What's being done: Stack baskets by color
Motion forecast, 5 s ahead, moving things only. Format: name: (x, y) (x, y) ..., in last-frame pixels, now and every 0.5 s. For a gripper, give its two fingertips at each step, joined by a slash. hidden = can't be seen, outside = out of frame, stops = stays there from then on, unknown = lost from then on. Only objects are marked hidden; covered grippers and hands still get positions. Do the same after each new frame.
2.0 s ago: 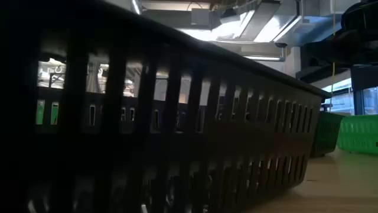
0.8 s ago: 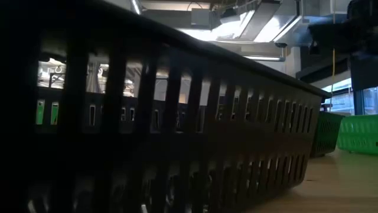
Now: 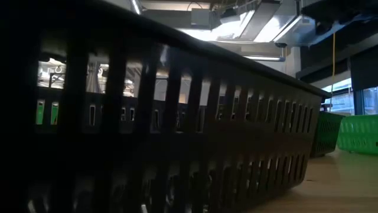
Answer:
black slotted basket: (307, 134) (307, 134) (307, 134) (307, 134) (307, 134) (307, 134) (307, 134) (307, 134) (297, 127) (245, 95) (193, 62)
right gripper: (301, 10)/(304, 12) (283, 27)/(286, 29) (278, 15)/(281, 18) (272, 27)/(275, 30) (253, 37)/(256, 40) (250, 56)/(255, 58) (258, 83)/(272, 84) (260, 104)/(275, 105) (256, 115)/(268, 116) (234, 99)/(244, 101) (213, 83)/(220, 85)

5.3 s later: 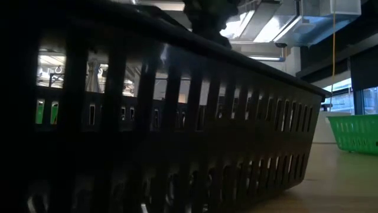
black slotted basket: (162, 43) (148, 50) (145, 86) (155, 102) (152, 88) (162, 76) (165, 83) (164, 100) (162, 116) (162, 118) (162, 120)
right gripper: (200, 74)/(206, 76) (174, 68)/(180, 71) (182, 98)/(188, 101) (198, 108)/(204, 109) (188, 95)/(194, 96) (192, 86)/(198, 88) (198, 93)/(204, 95) (197, 99)/(208, 101) (195, 100)/(211, 102) (194, 83)/(210, 85) (192, 65)/(208, 67)

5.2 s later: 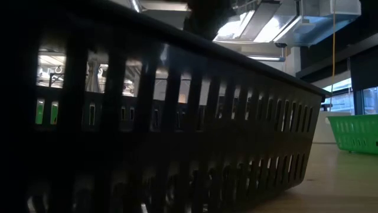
left gripper: outside outside outside outside outside outside outside (29, 69)/(49, 69) (25, 91)/(43, 90) (28, 103)/(43, 102) (30, 104)/(42, 103)
right gripper: (192, 58)/(208, 60) (219, 37)/(224, 39) (235, 31)/(240, 33) (262, 22)/(273, 17) (263, 21)/(275, 15) (264, 19)/(277, 13) (265, 18)/(278, 12) (266, 19)/(279, 13) (268, 20)/(280, 14) (268, 20)/(280, 14) outside

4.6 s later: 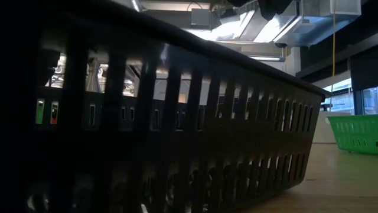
green slotted basket: (41, 115) (41, 113) (40, 112) (46, 89) (84, 65) (140, 50) (197, 35) (190, 21) (155, 13) (135, 9) (129, 8)
left gripper: (28, 105)/(43, 104) (31, 103)/(42, 103) (33, 101)/(41, 101) (43, 83)/(49, 83) (86, 59)/(91, 60) (145, 38)/(150, 39) (205, 17)/(210, 19) outside outside outside outside
right gripper: (268, 20)/(280, 14) outside outside outside outside outside outside (264, 14)/(268, 12) (259, 51)/(262, 50) (240, 86)/(250, 87) (233, 107)/(247, 109)

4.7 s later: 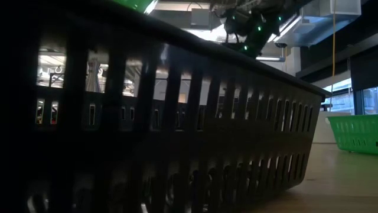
green slotted basket: (130, 8) (128, 8) (127, 8) (129, 8) (134, 10) (168, 18) (207, 49) (223, 85) (226, 98) (228, 104) (233, 112)
left gripper: outside outside outside outside outside (198, 5)/(203, 7) (218, 32)/(222, 34) (236, 68)/(241, 69) (237, 81)/(247, 81) (222, 65)/(244, 66) (197, 39)/(237, 39)
right gripper: (233, 98)/(247, 99) (232, 113)/(247, 115) (232, 121)/(247, 123) (235, 120)/(243, 121) (240, 93)/(247, 94) (251, 47)/(256, 49) (272, 12)/(276, 14) outside outside outside (313, 20)/(317, 22)

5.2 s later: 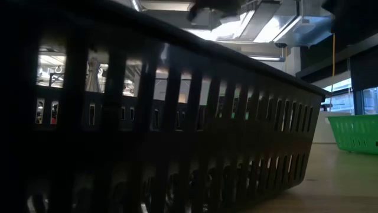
green slotted basket: (359, 134) (359, 134) (359, 134) (359, 134) (362, 134) hidden hidden hidden hidden hidden (237, 112)
right gripper: (331, 31)/(337, 33) (356, 65)/(371, 64) (357, 89)/(376, 86) (363, 98)/(377, 96) (371, 121)/(377, 119) (349, 125)/(352, 124) (306, 110)/(311, 110) (264, 95)/(269, 96) (252, 96)/(259, 97) (249, 101)/(256, 102) (246, 106)/(253, 107)

